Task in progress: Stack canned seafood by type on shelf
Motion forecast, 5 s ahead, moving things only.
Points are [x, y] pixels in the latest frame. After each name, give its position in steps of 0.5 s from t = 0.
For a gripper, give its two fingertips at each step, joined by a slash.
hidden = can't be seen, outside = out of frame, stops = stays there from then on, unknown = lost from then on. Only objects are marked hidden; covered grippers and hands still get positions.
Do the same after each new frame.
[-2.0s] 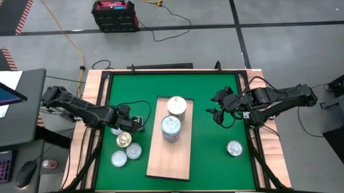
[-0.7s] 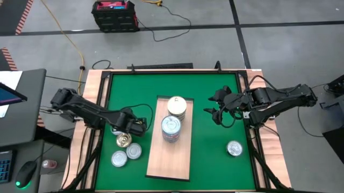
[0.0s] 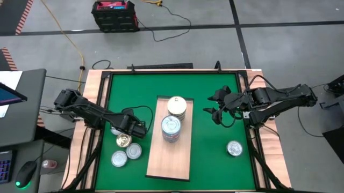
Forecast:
gold-lidded seafood can: hidden hidden [139, 98] [155, 95] [170, 98] [175, 99] [177, 100] stops
robot's left gripper: [126, 124]/[132, 125] [125, 118]/[132, 119] [132, 98]/[136, 104] [148, 91]/[148, 98] [163, 93]/[161, 98] [170, 94]/[167, 97] [172, 96]/[169, 99] [172, 96]/[169, 102] [170, 97]/[166, 103] [169, 94]/[165, 100] [141, 82]/[143, 96]
robot's right gripper: [203, 110]/[207, 100] [203, 110]/[207, 100] [203, 107]/[207, 97] [201, 99]/[207, 91] [199, 95]/[206, 88] [199, 94]/[206, 88] [199, 94]/[206, 88] [199, 94]/[206, 88] [199, 94]/[206, 88] [198, 94]/[205, 88] [216, 133]/[219, 125]

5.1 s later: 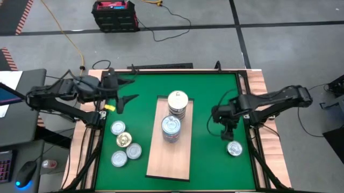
silver tuna can: [234, 148] [234, 148] [234, 148] hidden hidden hidden hidden hidden hidden [185, 122] [171, 123]
robot's left gripper: [136, 83]/[139, 95] [134, 89]/[139, 100] [138, 100]/[141, 107] [131, 95]/[133, 103] [126, 92]/[128, 100] [125, 92]/[128, 99] [125, 92]/[128, 100] [126, 96]/[129, 104] [129, 101]/[130, 109] stops
robot's right gripper: [223, 140]/[225, 132] [233, 142]/[232, 134] [230, 141]/[230, 132] [223, 136]/[226, 128] [224, 133]/[221, 124] [234, 141]/[228, 132] [238, 140]/[231, 133] [236, 143]/[233, 138] [221, 145]/[219, 138] [187, 130]/[187, 122] [172, 129]/[171, 122]

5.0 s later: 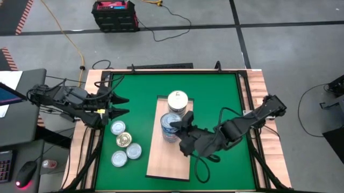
robot's left gripper: [130, 101]/[130, 111] [130, 102]/[130, 112] [130, 102]/[130, 112] [130, 108]/[129, 117] [133, 103]/[135, 113] [150, 100]/[155, 110] [157, 103]/[162, 113] [156, 103]/[160, 115] [121, 113]/[123, 122] [122, 131]/[124, 137] [126, 130]/[126, 134]
robot's right gripper: [172, 129]/[171, 122] [171, 136]/[170, 125] [169, 136]/[167, 124] [168, 138]/[168, 125] [189, 122]/[190, 110] [187, 120]/[187, 109] [184, 119]/[185, 107] [181, 121]/[182, 110] [191, 123]/[195, 108] [202, 134]/[204, 119] [205, 136]/[206, 122]

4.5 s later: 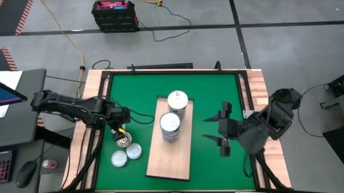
gold-lidded seafood can: [124, 140] [127, 138] [130, 134] [136, 126] [138, 125] [138, 125] [137, 124] [138, 111] [145, 80] [161, 83] [173, 92]
robot's left gripper: [122, 131]/[124, 137] [126, 130]/[126, 134] [129, 128]/[129, 128] [127, 117]/[127, 117] [129, 116]/[132, 120] [136, 115]/[140, 125] [135, 120]/[138, 128] [130, 110]/[133, 115] [142, 74]/[144, 81] [161, 76]/[161, 85] [174, 92]/[171, 99]
robot's right gripper: [202, 134]/[204, 119] [205, 136]/[206, 122] [205, 136]/[207, 121] [204, 133]/[207, 119] [203, 128]/[206, 114] [203, 126]/[207, 113] [203, 127]/[207, 113] [202, 124]/[206, 111] [197, 103]/[202, 92] [202, 97]/[210, 88] [201, 100]/[209, 92]

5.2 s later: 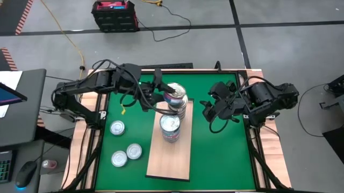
robot's left gripper: [174, 92]/[170, 99] [179, 93]/[176, 98] [180, 92]/[175, 99] [178, 95]/[172, 103] [176, 94]/[169, 104] [175, 93]/[169, 102] [175, 93]/[169, 102] [149, 81]/[147, 94] [118, 104]/[119, 113] [122, 129]/[124, 136] [130, 141]/[132, 146]
robot's right gripper: [201, 101]/[208, 93] [200, 102]/[208, 94] [200, 102]/[207, 94] [199, 102]/[207, 93] [198, 101]/[205, 93] [198, 102]/[205, 93] [197, 102]/[205, 93] [202, 110]/[207, 100] [201, 110]/[204, 98] [203, 119]/[206, 107] [202, 121]/[207, 109]

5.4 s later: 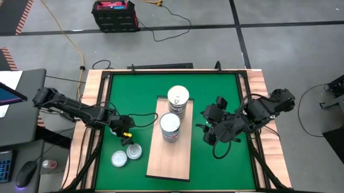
silver tuna can: [134, 151] [134, 151] [134, 153] [135, 154] [135, 154] [135, 149] [134, 145] [132, 141] [130, 139] [128, 142] [127, 142]
robot's left gripper: [131, 138]/[133, 144] [133, 141]/[134, 145] [132, 143]/[132, 145] [133, 144]/[134, 146] [133, 144]/[134, 148] [131, 143]/[131, 143] [129, 132]/[129, 132] [129, 120]/[129, 120] [126, 135]/[130, 139] [124, 135]/[129, 141] [124, 136]/[129, 142]
robot's right gripper: [197, 124]/[201, 113] [196, 124]/[201, 112] [196, 123]/[200, 112] [196, 123]/[201, 112] [196, 123]/[201, 112] [206, 123]/[209, 112] [209, 114]/[211, 103] [206, 105]/[209, 96] stops

